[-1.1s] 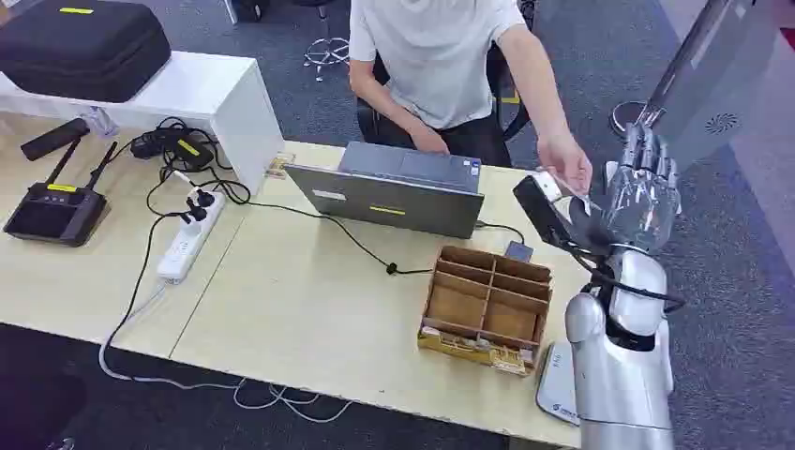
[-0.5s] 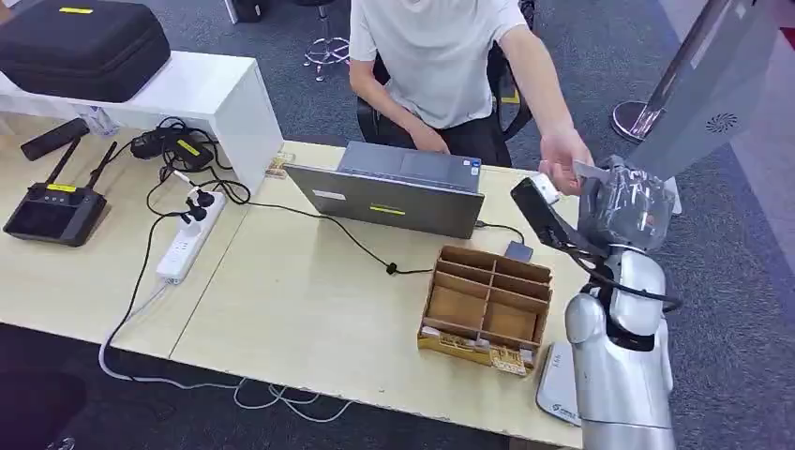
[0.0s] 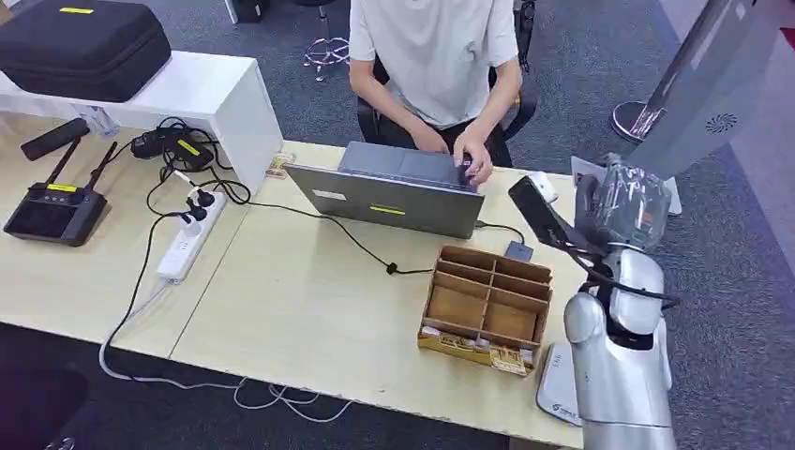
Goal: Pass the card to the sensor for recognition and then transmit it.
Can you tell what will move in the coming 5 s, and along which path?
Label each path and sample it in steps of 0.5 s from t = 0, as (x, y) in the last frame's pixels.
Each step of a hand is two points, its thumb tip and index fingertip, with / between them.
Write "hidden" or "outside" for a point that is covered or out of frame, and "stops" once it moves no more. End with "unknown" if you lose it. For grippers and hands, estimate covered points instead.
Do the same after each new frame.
white ID card: (593, 174) (646, 239) (655, 268) (602, 315) (576, 334) (568, 335) (584, 253) (622, 110) (580, 139) (500, 185) (509, 188)
robot hand: (585, 175)/(601, 167) (642, 240)/(663, 236) (654, 268)/(672, 265) (600, 315)/(611, 307) (574, 333)/(585, 325) (567, 333)/(578, 326) (581, 253)/(593, 245) (617, 109)/(639, 93) (591, 136)/(626, 88) (567, 218)/(623, 122) (536, 300)/(581, 219)
human hand on the right: (457, 164)/(470, 175) (448, 168)/(467, 181) (455, 168)/(467, 176) (457, 168)/(468, 181) (457, 167)/(467, 179) (457, 165)/(468, 174) (538, 159)/(543, 179) (590, 126)/(601, 131) (561, 137)/(573, 147) (496, 172)/(506, 183) (501, 176)/(515, 182)

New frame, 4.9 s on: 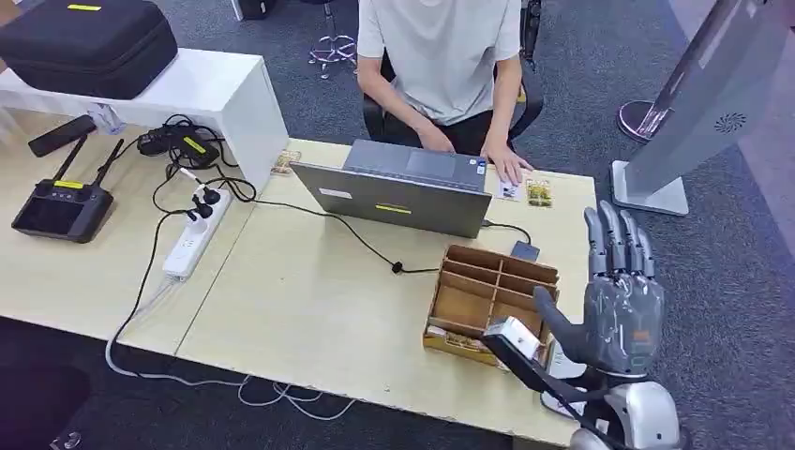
yellow printed card: hidden (514, 360) (514, 360) (514, 360) (514, 360) (514, 360) (514, 360) (515, 362) hidden (523, 302) (564, 139)
robot hand: (539, 290)/(589, 209) (523, 342)/(552, 262) (509, 369)/(528, 288) (495, 388)/(513, 308) (492, 386)/(512, 307) (492, 383)/(514, 306) (496, 375)/(509, 321) (504, 356)/(503, 347) (503, 356)/(507, 343) (508, 292)/(515, 278) (558, 144)/(568, 118)
human hand on the right: (501, 177)/(515, 183) (501, 174)/(512, 180) (501, 173)/(512, 178) (501, 173)/(512, 178) (501, 173)/(512, 178) (501, 173)/(512, 178) (501, 173)/(512, 178) (501, 173)/(512, 178) (501, 168)/(513, 172) (497, 148)/(511, 154) (539, 135)/(556, 143)

